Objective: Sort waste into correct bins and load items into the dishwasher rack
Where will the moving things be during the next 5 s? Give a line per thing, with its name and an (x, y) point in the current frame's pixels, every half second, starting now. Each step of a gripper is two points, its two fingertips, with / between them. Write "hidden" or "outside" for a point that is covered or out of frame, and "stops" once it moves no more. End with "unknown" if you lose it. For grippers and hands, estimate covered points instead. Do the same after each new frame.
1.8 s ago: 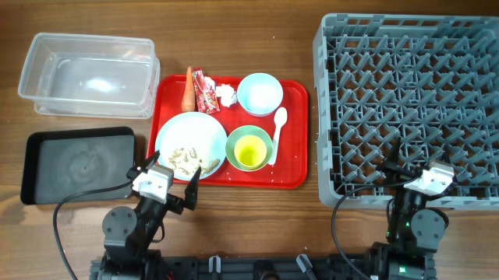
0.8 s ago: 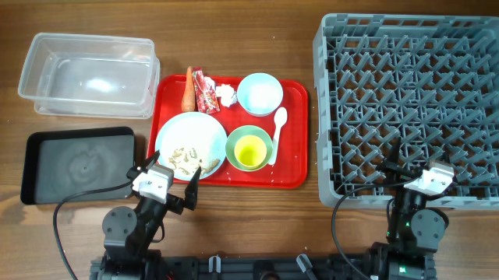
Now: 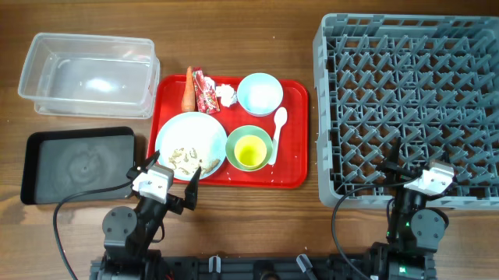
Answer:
yellow cup: (250, 150) (250, 150) (250, 150) (250, 150) (250, 150) (250, 150) (250, 150) (255, 146) (248, 120) (244, 107) (246, 105)
robot's left gripper: (159, 153)/(199, 167) (154, 148)/(195, 161) (170, 141)/(210, 167) (172, 110)/(208, 121) (189, 104)/(220, 105) (185, 115)/(219, 112) (191, 124)/(216, 121) (232, 142)/(247, 143) (233, 132)/(233, 132) (234, 102)/(234, 102) (238, 107)/(238, 107)
robot's right gripper: (399, 139)/(444, 152) (399, 139)/(444, 152) (361, 142)/(397, 136) (361, 121)/(395, 124) (332, 109)/(360, 114) (270, 142)/(299, 135) (284, 124)/(311, 124) (308, 125)/(338, 125) (301, 124)/(339, 126) (258, 121)/(275, 100) (250, 128)/(252, 101)

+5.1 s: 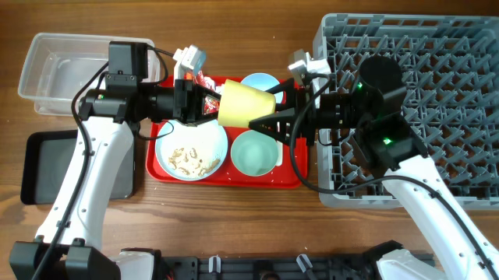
yellow cup: (246, 105) (287, 93) (360, 137) (353, 150) (345, 154) stops
light blue bowl: (260, 94) (260, 94) (260, 94) (260, 94) (260, 94) (260, 94) (263, 92) (288, 73) hidden (431, 56) (411, 60)
robot's left gripper: (238, 107)/(238, 107) (233, 102)/(234, 96) (221, 95)/(224, 87) (219, 94)/(225, 86) (204, 100)/(222, 87) (119, 116)/(159, 96) (112, 118)/(152, 95) stops
robot's right gripper: (251, 124)/(252, 102) (286, 108)/(297, 98) (367, 145)/(392, 156) (342, 147)/(378, 158) (295, 114)/(322, 113) (271, 89)/(297, 90) (279, 101)/(282, 102) (309, 77)/(309, 77) (435, 71)/(436, 71) (445, 64)/(446, 64) (423, 58)/(424, 58)

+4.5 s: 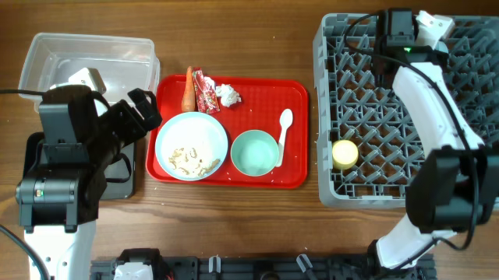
light blue bowl: (431, 56) (409, 60) (392, 66) (382, 76) (377, 80) stops
green bowl: (254, 152) (254, 152) (254, 152) (254, 152) (254, 152) (346, 113) (481, 62) (466, 75) (442, 80) (423, 85) (423, 85)
robot's right gripper: (445, 62)/(445, 62) (419, 58)/(420, 58) (382, 71)/(401, 68) (286, 93)/(308, 87) (273, 152)/(280, 150) (350, 83)/(351, 83) (497, 75)/(497, 75) (467, 79)/(468, 79) (402, 50)/(431, 53) (262, 137)/(281, 137) (283, 136)/(284, 136)

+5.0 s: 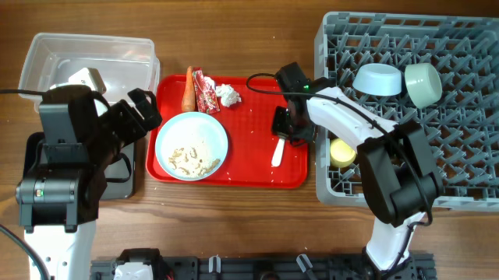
white plastic spoon: (282, 137) hidden (341, 61) (331, 61) stops
robot's left gripper: (112, 118)/(152, 96) (112, 118)/(152, 96) (112, 118)/(152, 96) (112, 118)/(152, 96) (112, 118)/(152, 96) (112, 118)/(152, 96) (112, 118)/(152, 96) (147, 96)/(185, 79) (221, 95)/(248, 91) (210, 73)/(214, 72) (125, 74)/(147, 61)
robot's right gripper: (283, 136)/(284, 136) (330, 72)/(332, 72) (330, 79)/(347, 79) (296, 108)/(338, 95) (364, 137)/(418, 126) (354, 142)/(395, 141) (350, 142)/(390, 141) stops

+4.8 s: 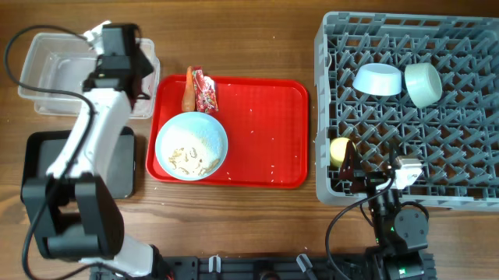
orange carrot: (189, 90) hidden hidden hidden (108, 154) (107, 145) (107, 139) (107, 139) hidden (107, 139) (107, 139)
red wrapper: (205, 92) (205, 92) (205, 92) (205, 92) (205, 92) hidden hidden hidden (128, 74) stops
robot's left gripper: (113, 71)/(134, 59) (174, 93)/(202, 89) (182, 103)/(193, 102) (130, 129)/(139, 125) (100, 182)/(107, 154) (194, 80)/(225, 75) (196, 98)/(215, 97) (144, 60)/(144, 60) (134, 90)/(161, 76) (220, 133)/(233, 133) (223, 135)/(223, 135)

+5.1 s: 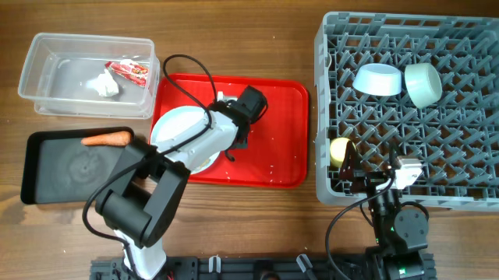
light blue plate: (186, 141) (170, 143) (147, 143) (116, 142) (105, 139) (116, 127) (204, 72) (325, 67) (343, 60) (332, 89) (330, 95)
rice and food scraps: (187, 155) (167, 158) (143, 162) (117, 170) (107, 175) stops
robot's left gripper: (220, 141)/(220, 141) (207, 139)/(207, 139) (168, 138)/(168, 138) (130, 120)/(131, 119) (95, 133)/(95, 133) (87, 131)/(87, 131) (202, 78)/(202, 78) (328, 63)/(328, 63) (342, 54)/(342, 54) (296, 83)/(322, 73) (180, 119)/(224, 112)

